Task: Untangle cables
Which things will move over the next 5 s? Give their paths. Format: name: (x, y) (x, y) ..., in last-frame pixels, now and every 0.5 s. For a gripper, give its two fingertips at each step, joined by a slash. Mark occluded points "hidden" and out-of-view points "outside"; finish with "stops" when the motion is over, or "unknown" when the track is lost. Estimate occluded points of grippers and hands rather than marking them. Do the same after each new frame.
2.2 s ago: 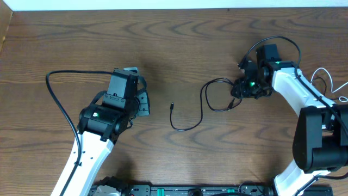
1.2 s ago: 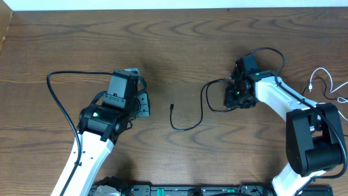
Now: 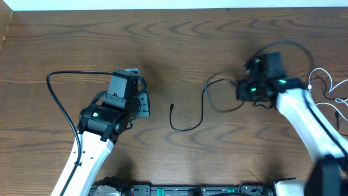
black USB cable: (214, 101) (247, 94) (259, 100) (259, 100) (258, 103) (257, 106) (254, 108) (250, 107) (251, 104) (287, 93) (303, 88)
robot's right gripper: (238, 91)/(238, 91) (319, 80)/(320, 80) (322, 83)/(331, 89) (263, 94)/(275, 98) (250, 99)/(263, 101) (250, 103)/(256, 104) (248, 106)/(248, 106) (244, 102)/(244, 102) (247, 95)/(247, 95) (319, 71)/(319, 71) (345, 77)/outside

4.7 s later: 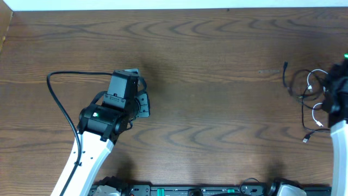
robot's left gripper: (134, 101)/(146, 100) (134, 101)/(146, 100) (135, 93)/(149, 91) (127, 104)/(141, 102) (114, 119)/(129, 114) (106, 119)/(128, 113) (100, 123)/(128, 115) stops
robot's right gripper: outside (323, 72)/(337, 80) (258, 71)/(271, 73) (235, 102)/(259, 101) (238, 114)/(264, 113) (245, 117)/(272, 115) (249, 120)/(278, 116) (249, 120)/(278, 116) (259, 122)/(291, 118) (261, 109)/(294, 104) (260, 105)/(292, 100)

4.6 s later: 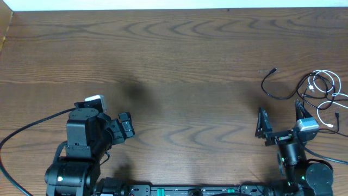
robot's right gripper: (261, 107)/(294, 102) (262, 104)/(294, 101) (258, 110)/(287, 109) stops

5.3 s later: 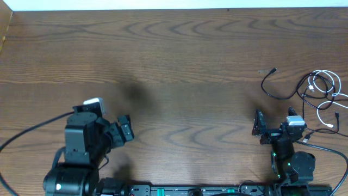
robot's left gripper: (99, 126)/(128, 118) (99, 133)/(127, 127) (106, 114)/(132, 112) (107, 106)/(133, 106) (114, 106)/(141, 111) (116, 108)/(143, 114) (115, 109)/(142, 114) (113, 109)/(141, 114) (115, 108)/(142, 114) (120, 108)/(147, 117) (121, 108)/(148, 117)

